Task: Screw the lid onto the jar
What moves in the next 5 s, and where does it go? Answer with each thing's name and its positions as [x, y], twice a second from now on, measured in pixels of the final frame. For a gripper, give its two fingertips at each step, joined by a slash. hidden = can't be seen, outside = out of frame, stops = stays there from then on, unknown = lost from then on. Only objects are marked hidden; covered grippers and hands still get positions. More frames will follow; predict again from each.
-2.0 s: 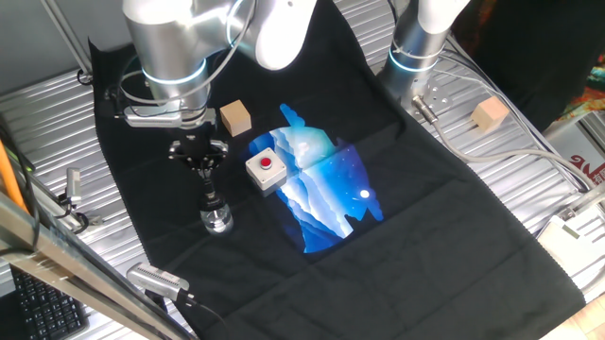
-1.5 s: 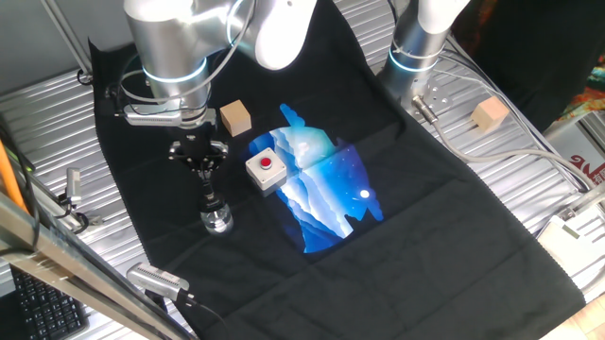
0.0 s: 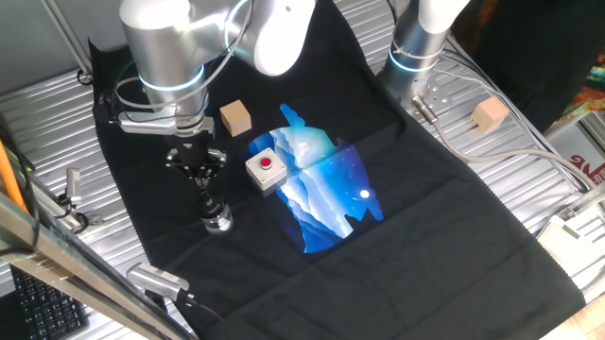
gripper: [203, 184]/[203, 184] [205, 180]/[205, 180] [202, 177]/[202, 177] [197, 179]/[197, 179] [197, 173]/[197, 173] [194, 163]/[194, 163] [193, 160]/[193, 160] [192, 161]/[192, 161] [188, 168]/[188, 168] [187, 175]/[187, 175] [187, 177]/[187, 177]

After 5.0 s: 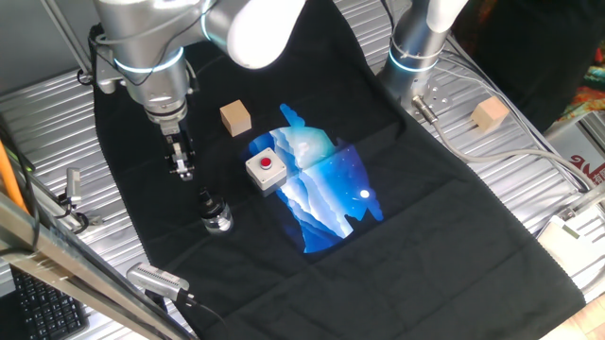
gripper: [187, 177]/[187, 177] [187, 177]/[187, 177] [190, 177]/[190, 177] [192, 180]/[191, 175] [194, 197]/[188, 178] [195, 198]/[188, 179] [196, 197]/[188, 179] [198, 195]/[189, 178] [201, 200]/[192, 183] [202, 196]/[192, 180] [204, 194]/[194, 178]

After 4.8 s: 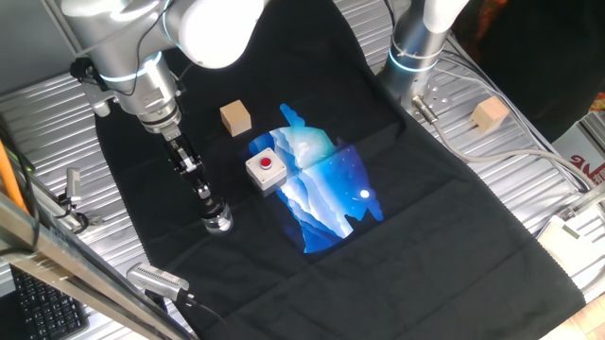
gripper: [204, 195]/[194, 179] [205, 195]/[194, 179] [207, 196]/[196, 181] [205, 196]/[199, 186] [206, 198]/[199, 188] [206, 200]/[199, 190] [206, 201]/[199, 191] [207, 200]/[200, 190] [208, 201]/[199, 189] [211, 206]/[195, 189] [212, 206]/[193, 185]

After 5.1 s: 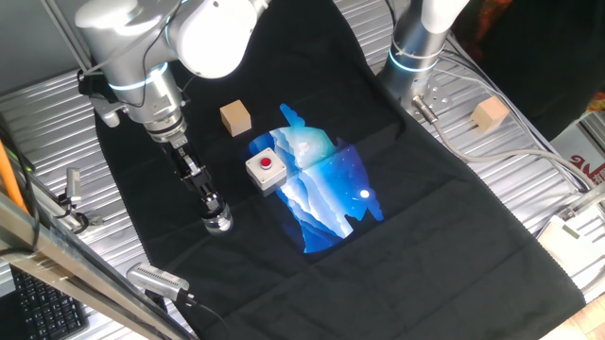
gripper: [213, 206]/[193, 185] [213, 207]/[194, 186] [214, 210]/[195, 190] [215, 213]/[196, 192] [215, 212]/[196, 192] [214, 212]/[199, 196] stops

